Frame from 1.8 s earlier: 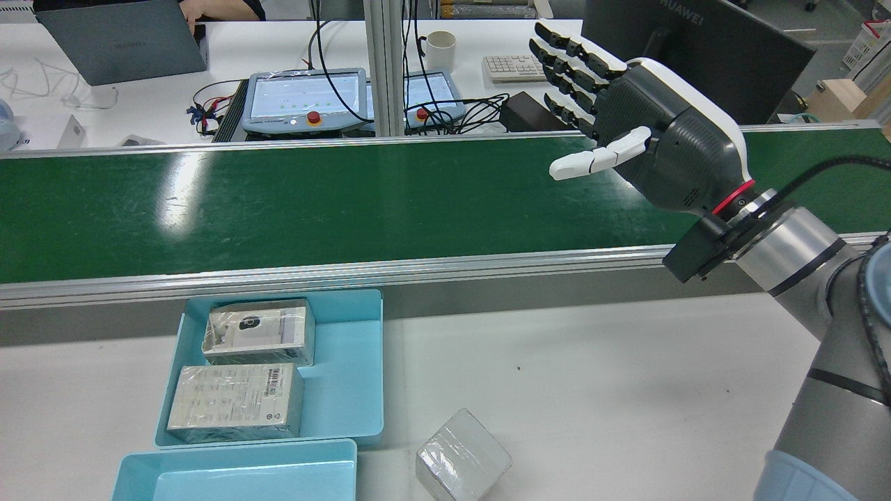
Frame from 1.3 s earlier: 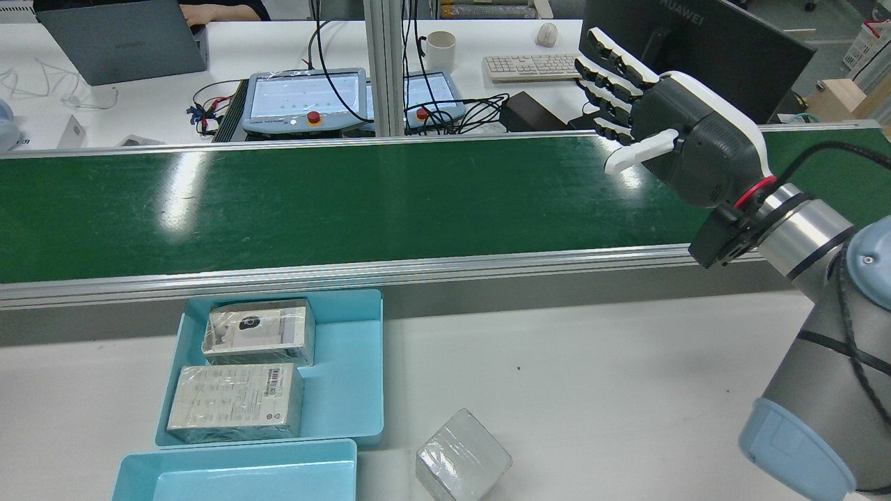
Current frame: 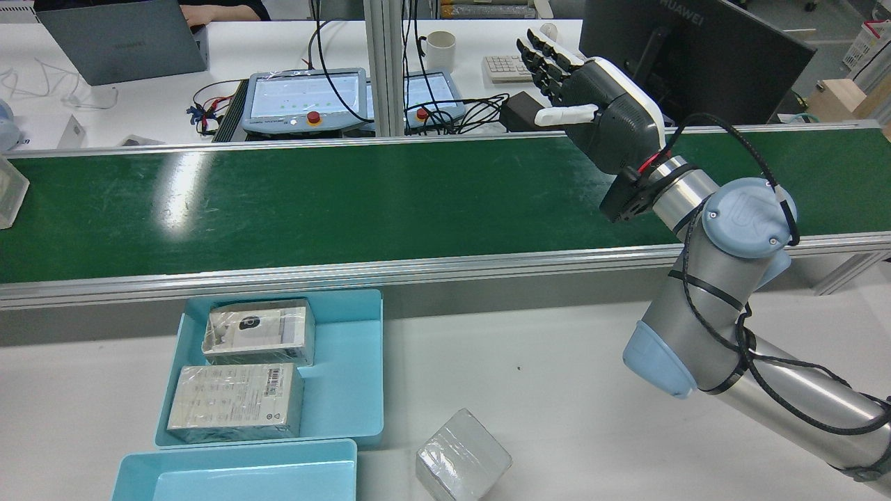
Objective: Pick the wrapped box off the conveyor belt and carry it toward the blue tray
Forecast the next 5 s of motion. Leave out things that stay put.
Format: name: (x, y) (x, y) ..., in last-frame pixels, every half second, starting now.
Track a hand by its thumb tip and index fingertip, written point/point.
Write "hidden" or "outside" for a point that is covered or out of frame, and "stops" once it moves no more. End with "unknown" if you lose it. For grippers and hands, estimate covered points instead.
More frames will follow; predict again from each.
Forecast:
white shrink-wrapped box: (4, 185) (12, 177) (19, 169) (32, 165) (47, 163) (64, 161) (85, 160) (108, 159) (131, 158) (155, 157) (178, 156)
five-fingered robot hand: (537, 118)/(529, 32) (526, 126)/(523, 38) (515, 135)/(517, 44) (510, 139)/(513, 46) (508, 140)/(511, 46) (498, 151)/(500, 56) (492, 161)/(494, 68) (495, 161)/(499, 73) stops

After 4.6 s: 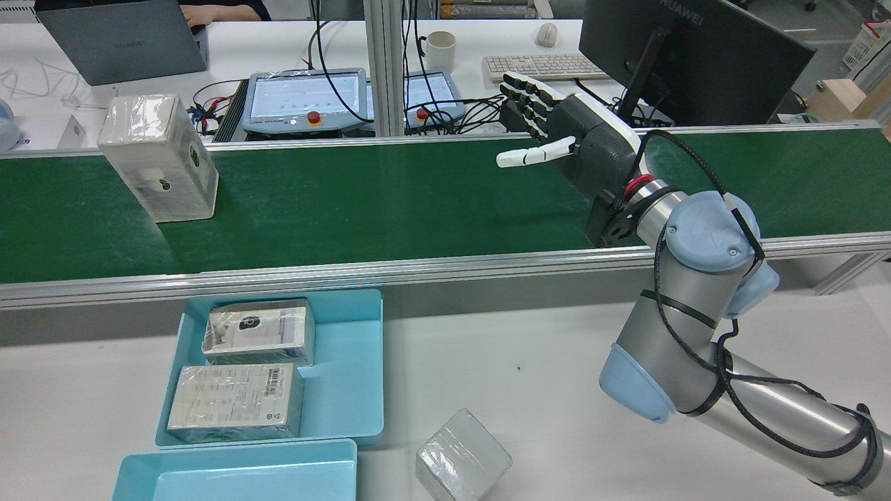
white shrink-wrapped box: (159, 157) (182, 156) (204, 155) (227, 154) (249, 153) (269, 152) (290, 151) (314, 150) (336, 150) (357, 150) (377, 149)
five-fingered robot hand: (498, 160)/(504, 75) (497, 160)/(503, 74) (496, 160)/(501, 72) (494, 160)/(500, 71) (489, 162)/(494, 75) (485, 162)/(491, 76) (477, 162)/(484, 76) (467, 164)/(474, 78) (461, 168)/(467, 83) (452, 168)/(460, 85) (443, 168)/(452, 86)

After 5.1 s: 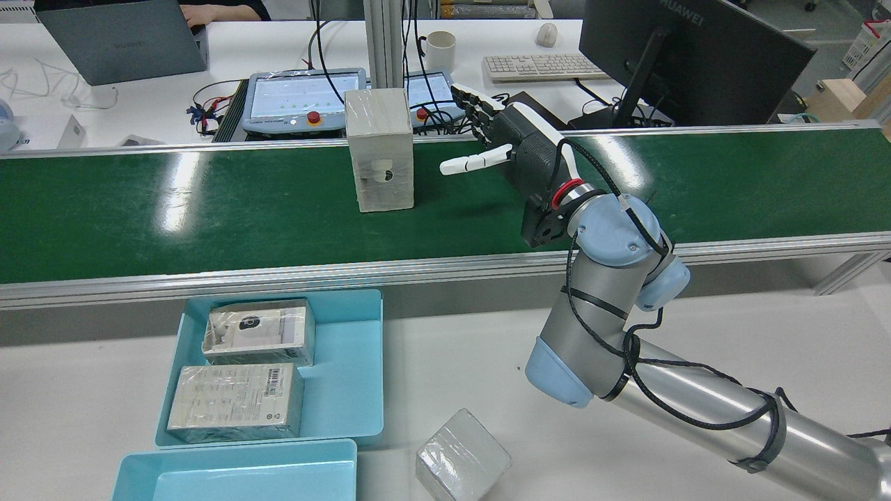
white shrink-wrapped box: (380, 149) (405, 147) (426, 147) (441, 148) (442, 151) (396, 165) (297, 228) (235, 309) (219, 348) (212, 371) (216, 373)
five-fingered robot hand: (441, 168)/(451, 86) (439, 170)/(450, 90) (432, 171)/(444, 92) (431, 167)/(447, 96) (429, 156)/(444, 95) (385, 159)/(394, 96) (283, 229)/(289, 145) (215, 326)/(222, 221) (194, 383)/(201, 261) (181, 413)/(186, 278) (177, 411)/(179, 264)

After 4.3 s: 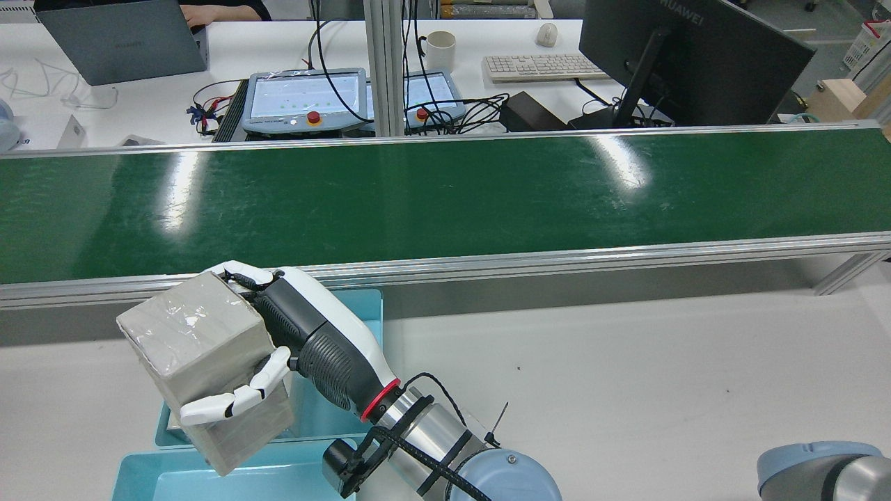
white shrink-wrapped box: (210, 370) (214, 372) (218, 374) (298, 368) (349, 358) stops
five-fingered robot hand: (182, 415)/(189, 284) (179, 412)/(182, 270) (175, 409)/(175, 256) (173, 405)/(172, 250) (173, 404)/(171, 251) (173, 404)/(170, 254) (173, 404)/(168, 257) (173, 404)/(170, 255) (173, 406)/(174, 240) (176, 416)/(181, 228) (184, 430)/(190, 222)

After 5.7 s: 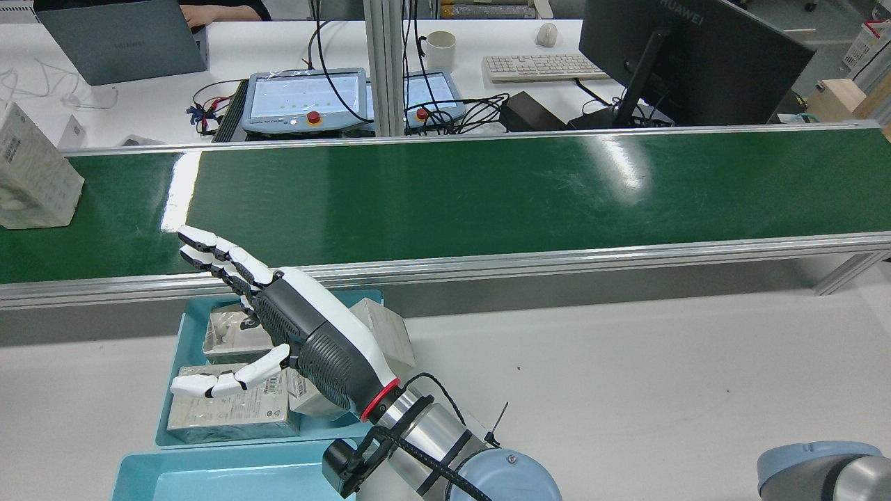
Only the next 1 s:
white shrink-wrapped box: (24, 167) (38, 165) (55, 162)
five-fingered robot hand: (171, 385)/(177, 231) (181, 404)/(175, 237) (186, 430)/(189, 221)

